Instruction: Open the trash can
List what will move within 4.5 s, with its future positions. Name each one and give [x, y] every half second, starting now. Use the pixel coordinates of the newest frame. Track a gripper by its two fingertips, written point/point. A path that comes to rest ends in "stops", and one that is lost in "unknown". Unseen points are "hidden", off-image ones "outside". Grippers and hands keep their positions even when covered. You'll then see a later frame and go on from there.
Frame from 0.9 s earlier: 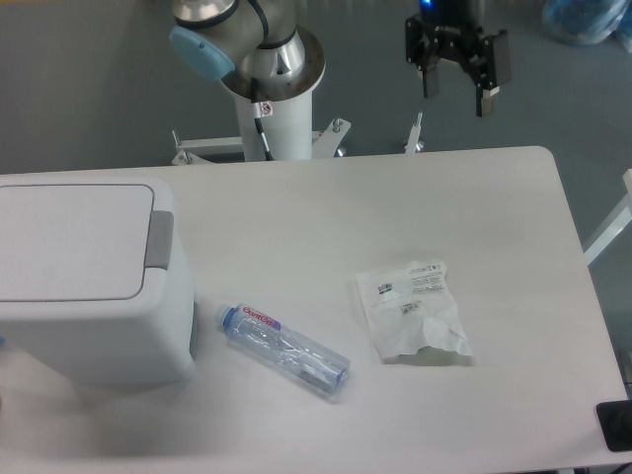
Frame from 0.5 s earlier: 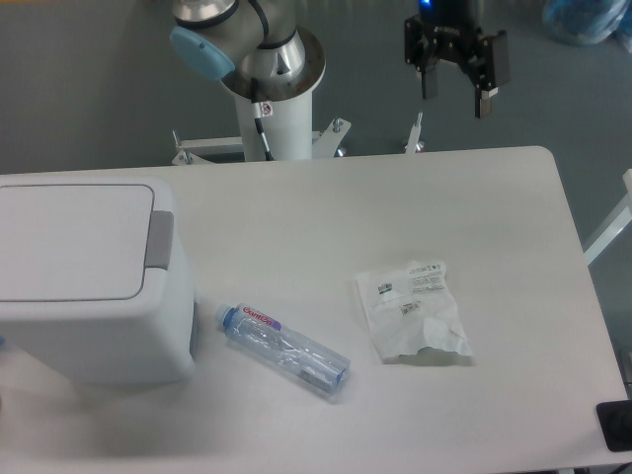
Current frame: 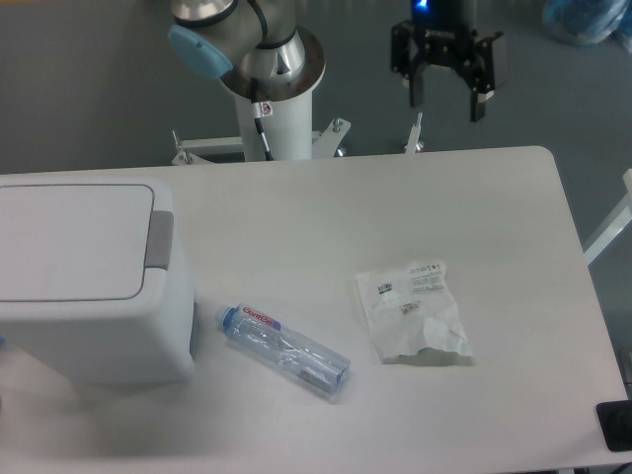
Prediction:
white trash can lid: [72, 242] [72, 242] [72, 242] [72, 242] [72, 242] [72, 242] [72, 242] [72, 242] [72, 242] [3, 222]
gripper: [480, 114]/[424, 102] [430, 135]/[367, 125] [353, 179]/[282, 171] [294, 220]/[218, 212] [256, 233]/[181, 220] [240, 245]/[166, 230] [238, 251]/[165, 236] [232, 254]/[160, 239] stops

